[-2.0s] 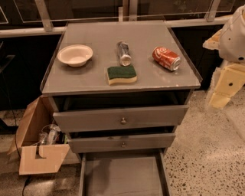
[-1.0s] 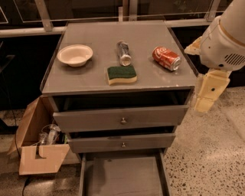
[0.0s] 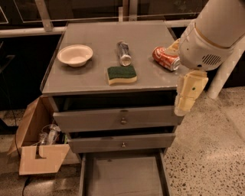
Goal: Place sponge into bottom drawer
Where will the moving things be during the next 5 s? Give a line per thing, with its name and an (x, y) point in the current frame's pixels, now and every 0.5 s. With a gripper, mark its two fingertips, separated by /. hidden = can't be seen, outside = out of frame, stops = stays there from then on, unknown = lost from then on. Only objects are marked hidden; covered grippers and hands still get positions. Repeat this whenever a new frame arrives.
robot gripper: (180, 114)/(165, 53) (166, 102)/(149, 47) (162, 98)/(144, 45) (158, 97)/(142, 48) (154, 95)/(139, 49) (148, 91)/(134, 47) (142, 84)/(127, 44) (139, 84)/(124, 45) (136, 83)/(120, 46) stops

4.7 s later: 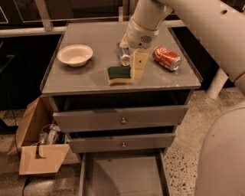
green and yellow sponge: (122, 75) (122, 75) (122, 75) (122, 75) (122, 75) (122, 75) (122, 75) (122, 77) (122, 80) (124, 80) (127, 79)
robot gripper: (136, 83)/(120, 46) (135, 83)/(120, 49) (134, 84)/(120, 51) (132, 86)/(119, 54) (131, 88)/(118, 57) (133, 91)/(120, 60) (133, 91)/(121, 62) (130, 88)/(122, 67) (129, 86)/(123, 72) (130, 86)/(124, 72) (133, 85)/(127, 70)

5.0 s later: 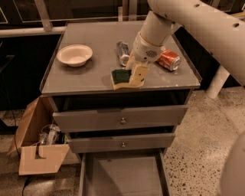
green and yellow sponge: (127, 79) (137, 91) (143, 98) (145, 107) (145, 126) (144, 129) (140, 141) (136, 153) (136, 157) (135, 163) (136, 168)
robot gripper: (133, 85)/(127, 70) (143, 99)/(138, 80) (148, 107)/(143, 86) (149, 117)/(145, 96) (148, 136)/(145, 115) (147, 138)/(144, 118) (142, 150)/(140, 131) (139, 160)/(137, 143) (138, 165)/(137, 148) (137, 170)/(137, 154) (137, 175)/(138, 159)

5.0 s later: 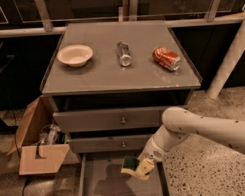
green and yellow sponge: (136, 168) (136, 173) (136, 178) (134, 180) (132, 182) (132, 185) (133, 185) (134, 185) (134, 186) (134, 187) (133, 188)
robot gripper: (137, 175)/(138, 159) (137, 179)/(138, 166) (136, 183)/(139, 172) (135, 185)/(137, 174) (133, 187)/(136, 176) (132, 189)/(135, 179) (133, 188)/(136, 179) (134, 188)/(137, 179) (134, 188)/(137, 180) (133, 189)/(136, 182) (132, 190)/(136, 182)

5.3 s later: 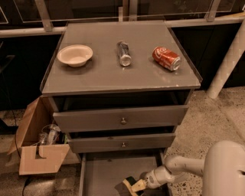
green and yellow sponge: (134, 188) (133, 188) (131, 189) (130, 189) (130, 189) (130, 190) (129, 190) (129, 190) (127, 191) (126, 192) (126, 193)
robot gripper: (132, 189)/(136, 183) (132, 190)/(135, 183) (130, 190)/(133, 184) (129, 190)/(132, 184) (129, 190)/(132, 184) (127, 190)/(131, 184) (126, 190)/(130, 184) (126, 190)/(130, 184) (124, 191)/(127, 185) (123, 192)/(127, 186) (123, 193)/(127, 187)

